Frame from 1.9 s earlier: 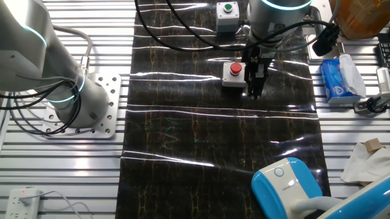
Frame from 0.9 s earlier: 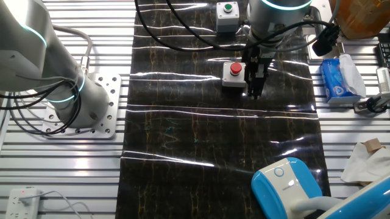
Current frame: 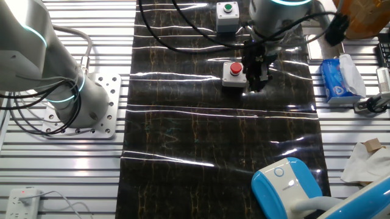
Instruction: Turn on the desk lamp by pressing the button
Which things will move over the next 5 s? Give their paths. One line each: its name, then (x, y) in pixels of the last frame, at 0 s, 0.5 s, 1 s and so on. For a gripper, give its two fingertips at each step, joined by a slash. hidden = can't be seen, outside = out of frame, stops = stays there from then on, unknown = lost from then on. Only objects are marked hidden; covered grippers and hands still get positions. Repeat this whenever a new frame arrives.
gripper: (245, 73)/(252, 90) (254, 92)/(255, 93) (268, 107)/(268, 107) (266, 120)/(266, 120) (269, 127)/(269, 127) (276, 139)/(276, 139) (279, 143)/(279, 143) (279, 140)/(279, 140) (265, 113)/(265, 113) (253, 92)/(253, 92) (254, 86)/(254, 86)

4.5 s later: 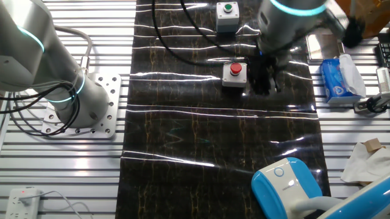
gripper: (253, 86)/(253, 86) (253, 85)/(253, 85) (254, 83)/(254, 83) (256, 106)/(256, 106) (274, 141)/(274, 141) (291, 153)/(291, 153) (293, 156)/(295, 158) (288, 151)/(296, 163) (278, 149)/(288, 168) (271, 149)/(280, 168) (272, 149)/(281, 168)

